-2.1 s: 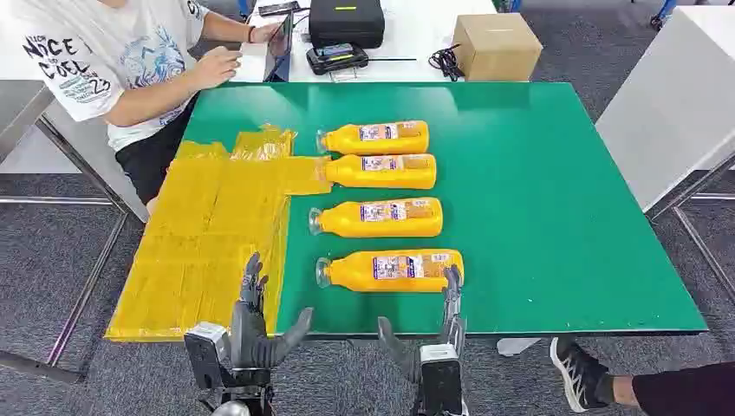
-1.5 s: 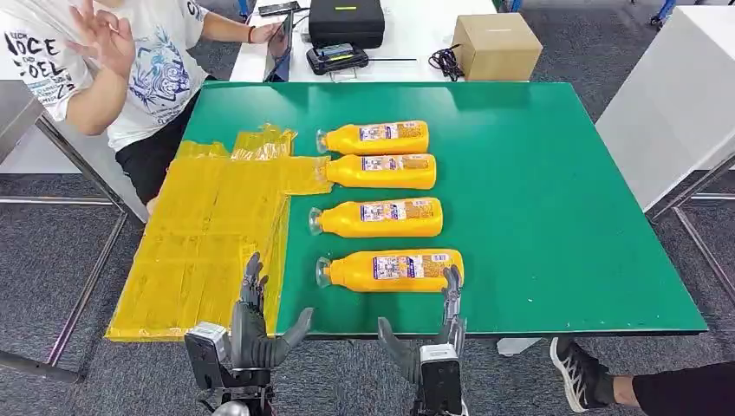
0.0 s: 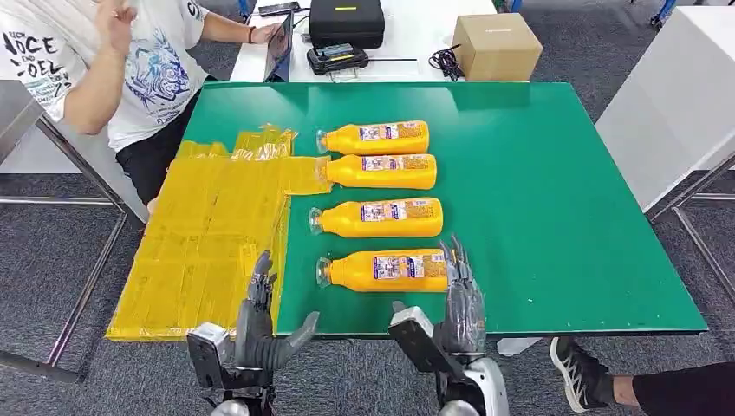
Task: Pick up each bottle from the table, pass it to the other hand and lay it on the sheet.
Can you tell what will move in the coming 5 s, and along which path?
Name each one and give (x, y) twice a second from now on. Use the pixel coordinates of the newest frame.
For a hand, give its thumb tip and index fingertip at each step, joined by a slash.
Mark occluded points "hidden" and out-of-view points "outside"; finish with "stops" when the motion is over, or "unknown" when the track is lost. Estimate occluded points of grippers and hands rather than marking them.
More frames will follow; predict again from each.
orange detergent bottle: (392, 271) (392, 271) (390, 267) (367, 262) (358, 259) (358, 260) (358, 262) (356, 259) (355, 246) (355, 229) (334, 245)
left robot hand: (317, 313)/(268, 252) (324, 315)/(280, 249) (327, 318)/(285, 253) (331, 316)/(292, 251) (334, 316)/(294, 251) (335, 316)/(294, 252) (333, 315)/(293, 254) (331, 314)/(292, 255) (323, 313)/(282, 256) (314, 312)/(270, 257) (315, 309)/(276, 256)
right robot hand: (396, 302)/(443, 241) (408, 287)/(438, 232) (405, 283)/(434, 225) (399, 285)/(409, 222) (397, 288)/(392, 224) (398, 288)/(389, 230) (400, 287)/(389, 237) (397, 287)/(389, 238) (395, 283)/(396, 231) (393, 278)/(403, 223) (373, 296)/(387, 237)
human hand on the left: (134, 13)/(124, 3) (156, 2)/(164, 0) (138, 153)/(140, 164) (159, 182)/(154, 201) (168, 193)/(158, 217) (168, 191)/(157, 216) (169, 188)/(157, 212) (169, 187)/(157, 211) (168, 188)/(157, 212) stops
human hand on the right: (277, 29)/(284, 40) (277, 29)/(284, 40) (277, 29)/(284, 40) (277, 29)/(284, 40) (277, 29)/(284, 40) (277, 29)/(284, 40) (277, 29)/(284, 40) (277, 29)/(284, 40) (277, 29)/(284, 40) (277, 29)/(284, 40) (256, 31)/(263, 43)

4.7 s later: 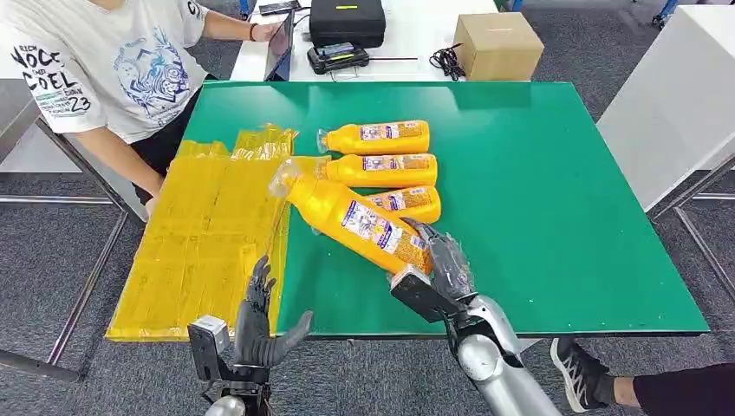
orange detergent bottle: (355, 223) (320, 260) (292, 276) (274, 286) (272, 289) (271, 290) (265, 286) (260, 282) (251, 277) (250, 255) (217, 246)
orange detergent bottle: (377, 210) (377, 210) (377, 210) (377, 210) (377, 210) (377, 210) (377, 210) (377, 210) (377, 210) (402, 254) (410, 270)
left robot hand: (310, 311)/(265, 257) (318, 308)/(283, 255) (317, 307)/(290, 244) (314, 306)/(293, 240) (311, 308)/(291, 249) (310, 309)/(287, 256) (307, 303)/(281, 253) (305, 298)/(275, 250) (298, 290)/(265, 244) (274, 276)/(242, 222) (228, 270)/(222, 215)
right robot hand: (393, 276)/(407, 219) (359, 310)/(374, 248) (331, 330)/(346, 266) (311, 343)/(327, 278) (306, 345)/(321, 281) (307, 344)/(324, 280) (313, 339)/(337, 270) (319, 334)/(351, 261) (347, 320)/(376, 244) (402, 304)/(414, 221) (410, 295)/(418, 210)
human hand on the left: (168, 190)/(155, 214) (165, 192)/(152, 217) (165, 192)/(152, 218) (165, 192)/(152, 218) (165, 192)/(151, 218) (165, 192)/(150, 219) (164, 194)/(150, 219) (164, 195)/(150, 220) (159, 206)/(145, 235) (155, 215)/(139, 248) (154, 218)/(136, 250)
human hand on the right: (277, 29)/(284, 40) (242, 33)/(249, 45) (246, 41)/(259, 51) (246, 46)/(259, 56) (244, 47)/(250, 60) (248, 60)/(255, 72) (257, 90)/(267, 101) (266, 120)/(280, 130) (287, 193)/(314, 200) (329, 264)/(345, 266) (339, 259)/(356, 258)

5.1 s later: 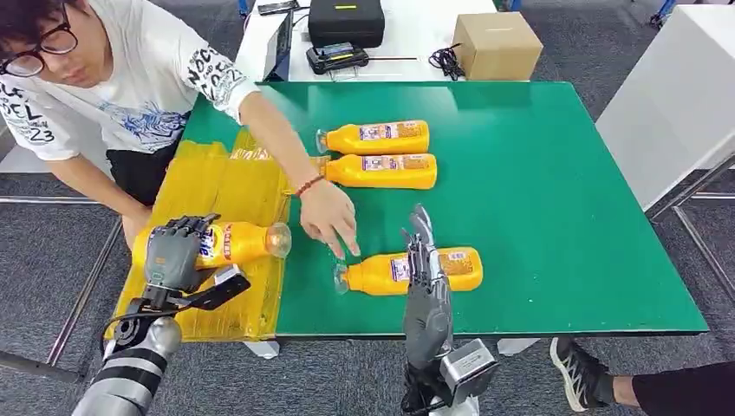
orange detergent bottle: (209, 245) (207, 250) (206, 255) (205, 260) (210, 261) (211, 261) (211, 261) (211, 261) (211, 261) (211, 258) (211, 223)
left robot hand: (218, 269)/(218, 215) (217, 273)/(219, 222) (215, 278)/(219, 229) (214, 281)/(221, 233) (218, 279)/(232, 225) (225, 274)/(227, 216) (232, 268)/(223, 208) (239, 262)/(218, 199) (213, 232)/(153, 181) (203, 236)/(127, 194) (224, 250)/(156, 215)
right robot hand: (410, 293)/(417, 208) (403, 294)/(408, 209) (397, 295)/(399, 210) (391, 297)/(390, 212) (388, 299)/(385, 214) (387, 300)/(382, 216) (386, 300)/(380, 218) (385, 301)/(378, 219) (388, 296)/(383, 228) (393, 289)/(416, 227) (407, 279)/(435, 213)
human hand on the left: (154, 218)/(136, 251) (156, 213)/(139, 246) (158, 208)/(142, 241) (160, 202)/(145, 236) (163, 198)/(149, 226) (163, 197)/(149, 225) (163, 195)/(149, 224) (163, 194)/(149, 223) (164, 186)/(152, 211) (165, 142)/(156, 160) (180, 195)/(148, 234)
human hand on the right: (339, 255)/(357, 254) (301, 187)/(317, 188) (263, 118)/(277, 123) (233, 64)/(245, 71) stops

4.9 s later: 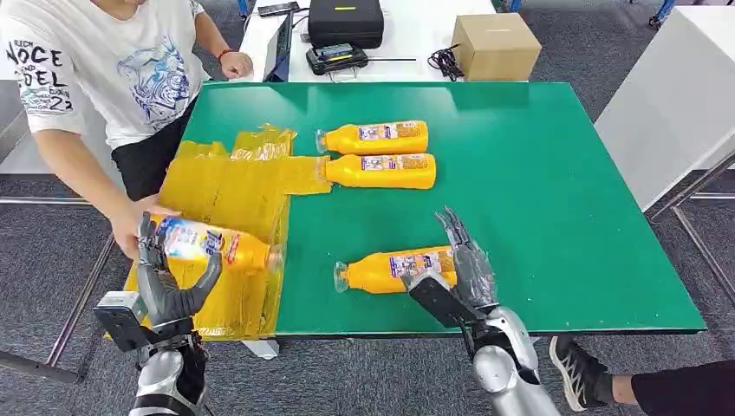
orange detergent bottle: (209, 245) (218, 136) stops
orange detergent bottle: (410, 270) (410, 270) (410, 270) (410, 270) (410, 270) (408, 263) (407, 262) (384, 251) (468, 219) (464, 224) (395, 247)
orange detergent bottle: (378, 171) (378, 171) (378, 171) (378, 171) (378, 171) (378, 171) (378, 171) (378, 171) (378, 171) (387, 181) (408, 221)
left robot hand: (216, 246)/(146, 214) (256, 268)/(195, 218) (261, 265)/(202, 215) (267, 262)/(208, 211) (272, 260)/(215, 208) (273, 259)/(217, 208) (274, 259)/(219, 208) (273, 264)/(216, 213) (281, 268)/(229, 214) (300, 276)/(260, 216) (320, 285)/(288, 217)
right robot hand: (405, 278)/(440, 213) (411, 282)/(415, 213) (417, 285)/(414, 219) (423, 289)/(413, 226) (430, 293)/(412, 232) (425, 288)/(411, 233) (423, 287)/(413, 238) (399, 284)/(401, 233) (449, 255)/(495, 216) (439, 262)/(492, 224) (383, 288)/(423, 243)
human hand on the left: (179, 213)/(140, 255) (184, 125)/(179, 151) (177, 147)/(168, 178) (170, 169)/(156, 206) (163, 191)/(145, 233) (163, 191)/(145, 233) (163, 191)/(145, 233) (162, 191)/(144, 233) (164, 190)/(145, 232) (160, 199)/(142, 239) (156, 209)/(139, 248)
human hand on the right: (233, 66)/(245, 72) (233, 66)/(245, 72) (233, 66)/(245, 72) (233, 66)/(245, 72) (233, 66)/(245, 72) (233, 66)/(245, 72) (233, 67)/(245, 74) (232, 67)/(243, 74) (233, 58)/(244, 64) (294, 140)/(306, 143) (339, 225)/(352, 228)

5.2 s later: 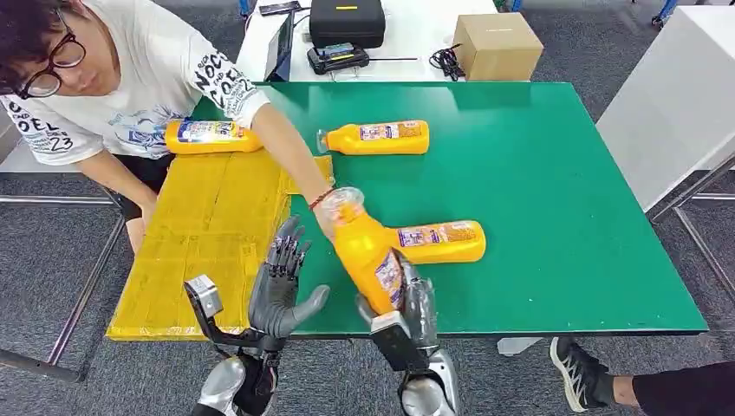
orange detergent bottle: (365, 255) (320, 271) (315, 274) (309, 276) (300, 278) (292, 280) (285, 279) (273, 268) (244, 251) (215, 235) (200, 228)
orange detergent bottle: (418, 244) (417, 259) stops
left robot hand: (326, 287)/(295, 217) (332, 293)/(291, 237) (331, 294)/(289, 239) (329, 291)/(294, 240) (323, 287)/(304, 239) (317, 282)/(304, 240) (307, 279)/(291, 237) (296, 270)/(277, 225) (270, 263)/(264, 218) (245, 257)/(250, 211) (230, 255)/(244, 209)
right robot hand: (359, 298)/(395, 249) (329, 319)/(351, 263) (322, 324)/(343, 264) (316, 325)/(337, 261) (311, 325)/(329, 262) (305, 325)/(319, 260) (297, 323)/(312, 256) (296, 323)/(326, 244) (336, 306)/(362, 215) (377, 289)/(397, 186) (389, 281)/(414, 172)
human hand on the left: (155, 213)/(138, 251) (154, 215)/(139, 248) (155, 211)/(140, 247) (158, 205)/(141, 244) (161, 195)/(145, 235) (163, 189)/(146, 229) (163, 188)/(147, 227) (164, 187)/(149, 223) (166, 185)/(152, 217) (167, 184)/(154, 211) (167, 183)/(155, 210)
human hand on the right: (342, 245)/(356, 247) (344, 260)/(358, 264) (327, 249)/(341, 256) (274, 194)/(285, 202) (195, 96)/(195, 105) (168, 36)/(166, 45) (232, 61)/(244, 65) (226, 73)/(238, 74) (219, 75)/(230, 78) (211, 77)/(221, 82) (207, 79)/(217, 85)

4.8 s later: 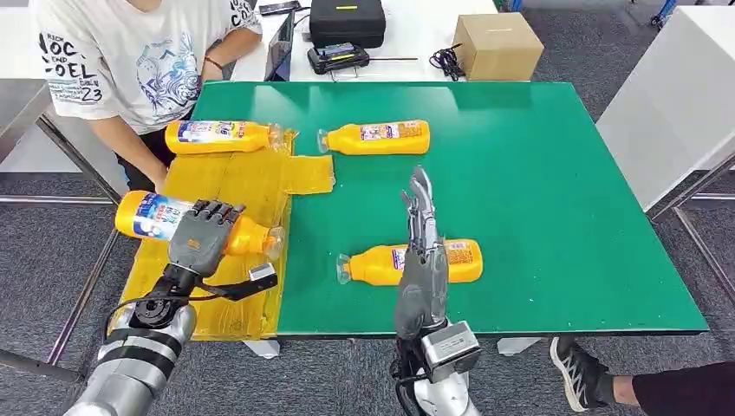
orange detergent bottle: (197, 225) (204, 232) (211, 239) (215, 242) (217, 247) (215, 249) (212, 247) (217, 216) (217, 186) (217, 162) (217, 162)
left robot hand: (230, 253)/(242, 207) (231, 258)/(246, 212) (232, 262)/(249, 216) (236, 266)/(252, 218) (250, 274)/(254, 220) (241, 272)/(236, 211) (215, 263)/(204, 194) (189, 232)/(175, 179) (223, 250)/(182, 195) (251, 264)/(190, 206) (263, 261)/(205, 201)
right robot hand: (401, 279)/(418, 169) (371, 284)/(407, 176) (341, 288)/(396, 182) (328, 287)/(391, 185) (326, 284)/(386, 186) (325, 285)/(381, 192) (326, 287)/(377, 200) (328, 290)/(374, 206) (371, 285)/(399, 210) (407, 281)/(418, 213) (411, 278)/(414, 215)
human hand on the left: (168, 183)/(156, 208) (167, 185)/(153, 213) (167, 187)/(150, 218) (166, 189)/(148, 224) (157, 188)/(149, 211) (155, 190)/(151, 209) (160, 198)/(153, 225) (167, 187)/(160, 216) (172, 159)/(165, 182) (167, 95)/(172, 113) (150, 7)/(173, 13)

